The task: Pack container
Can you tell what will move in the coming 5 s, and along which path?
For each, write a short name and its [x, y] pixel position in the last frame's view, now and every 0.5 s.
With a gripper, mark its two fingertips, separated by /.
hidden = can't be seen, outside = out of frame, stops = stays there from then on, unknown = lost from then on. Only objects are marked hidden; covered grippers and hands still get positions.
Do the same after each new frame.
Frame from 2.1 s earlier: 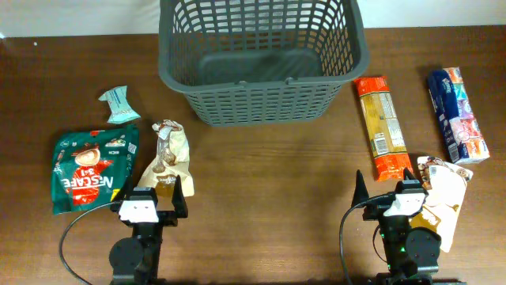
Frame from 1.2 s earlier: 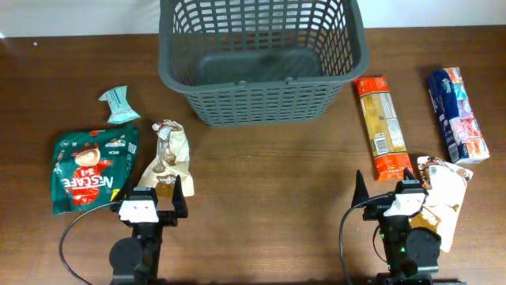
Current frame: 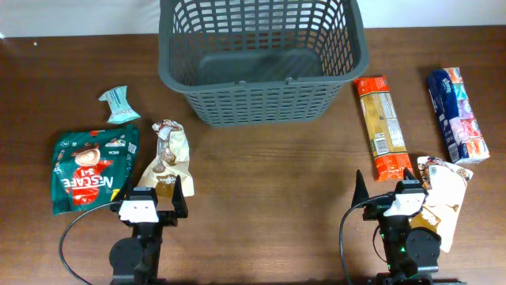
robot's left gripper: [134, 177]/[177, 177] [134, 177]/[177, 177] [137, 177]/[180, 178] [149, 186]/[189, 190] [118, 149]/[165, 147] [64, 111]/[111, 99] [75, 136]/[123, 134] [70, 165]/[114, 154] [89, 162]/[124, 158] [101, 151]/[140, 152] [101, 162]/[138, 162]
robot's right gripper: [360, 172]/[402, 169] [360, 172]/[402, 169] [361, 172]/[402, 170] [350, 175]/[388, 169] [362, 156]/[404, 155] [374, 117]/[422, 112] [422, 112]/[467, 128] [425, 112]/[467, 132] [423, 116]/[465, 136] [422, 120]/[463, 140] [422, 120]/[463, 140]

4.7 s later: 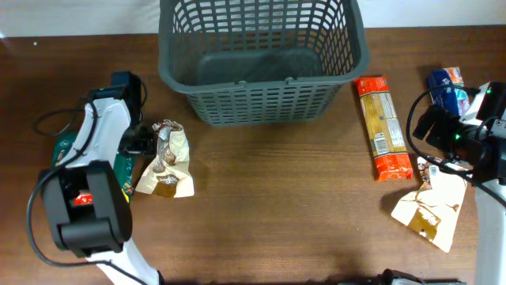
green Nescafe bag: [93, 169] [93, 169] [90, 169] [87, 165] [86, 158] [85, 156] [85, 163] [86, 166] stops
robot's left gripper: [103, 155]/[141, 156] [97, 165]/[135, 164] [108, 172]/[110, 172] [107, 169]/[107, 169] [95, 137]/[95, 137] [95, 137]/[95, 137] [105, 143]/[105, 143] [95, 154]/[123, 151] [63, 145]/[104, 136] [24, 169]/[64, 150] [38, 181]/[68, 162]

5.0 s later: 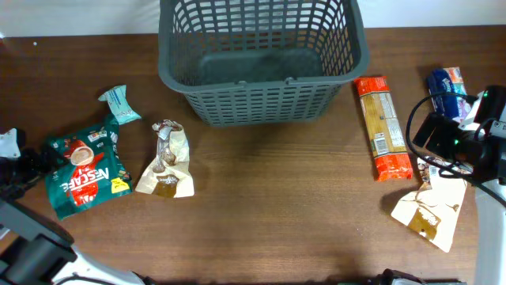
green Nescafe bag: [87, 168] [88, 167] [93, 163] [86, 137] [61, 78] [145, 29] [221, 10] [257, 34] [271, 66] stops
robot's left gripper: [38, 181]/[68, 162] [45, 178]/[73, 161] [72, 163]/[72, 163] [65, 157]/[66, 156] [20, 74]/[22, 74] outside outside [239, 4]/[241, 5] [244, 6]/[255, 11] outside [92, 28]/[118, 27]
robot's right gripper: [422, 129]/[465, 150] [422, 131]/[464, 152] [421, 130]/[462, 152] [418, 129]/[458, 151] [414, 128]/[453, 150] [411, 132]/[449, 154] [409, 138]/[447, 160] [405, 138]/[443, 160] stops

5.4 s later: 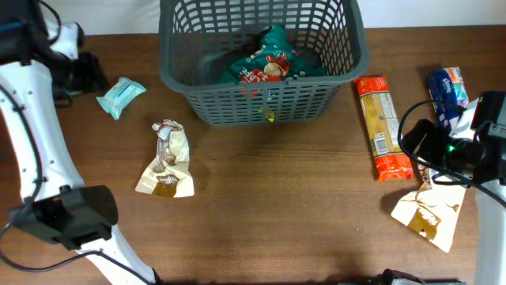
beige and brown pouch: [168, 162] [170, 163] [171, 164] [171, 165] [169, 165] [141, 154] [114, 100] [112, 36] [212, 28] [219, 51] [226, 73]
robot's left gripper: [86, 90]/[109, 85] [129, 131]/[151, 126] [162, 148]/[182, 147] [172, 156]/[181, 155] [176, 156]/[178, 156] [146, 139]/[147, 139] [115, 79]/[115, 79] outside outside [244, 28]/[257, 34] [195, 5]/[221, 12]
robot's right gripper: [405, 139]/[443, 161] [405, 139]/[443, 161] [405, 139]/[443, 162] [405, 139]/[443, 162] [405, 139]/[443, 162] [405, 139]/[443, 162] [405, 141]/[442, 163] [404, 141]/[442, 164] [403, 144]/[441, 167] [402, 149]/[440, 172] [402, 149]/[440, 172]

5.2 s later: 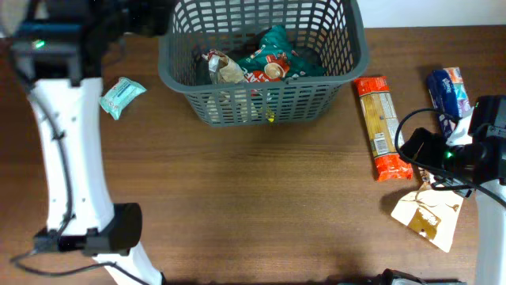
small light teal packet: [121, 97] [121, 97] [121, 97] [121, 97] [122, 91] [116, 71] hidden [231, 3] [244, 23] [255, 52] [260, 75]
robot's left gripper: outside [85, 35]/[121, 46] [102, 71]/[133, 85] [105, 93]/[133, 103] [123, 107]/[131, 110] [112, 65]/[116, 66] outside [238, 6]/[242, 10] [237, 32]/[241, 35] [238, 44]/[258, 60] [212, 23]/[246, 46]
robot's right gripper: [402, 150]/[440, 173] [402, 151]/[440, 174] [400, 155]/[438, 178] [399, 157]/[437, 181] [394, 155]/[431, 179] [391, 154]/[427, 178] [391, 154]/[426, 178] [391, 154]/[426, 177] [391, 155]/[426, 179] [390, 159]/[425, 182] [399, 144]/[436, 164]

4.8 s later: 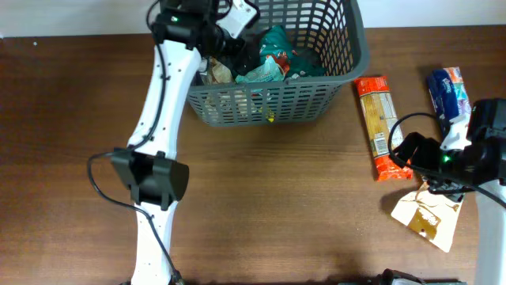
orange spaghetti pack: [383, 128] [383, 128] [383, 128] [383, 128] [383, 128] [383, 128] [382, 126] [399, 106] [390, 76] [338, 39] [307, 17]
robot's left gripper: [228, 38]/[258, 60] [162, 3]/[207, 27] outside/[65, 17] outside/[52, 56] stops
robot's right gripper: [392, 155]/[428, 178] [421, 102]/[465, 116] [429, 80]/[473, 94] [391, 117]/[428, 125] [365, 134]/[400, 131] [370, 133]/[405, 132] [372, 142]/[391, 142] [385, 136]/[388, 137] [408, 66]/[411, 67] [327, 33]/[331, 31] [304, 14]/[307, 10]

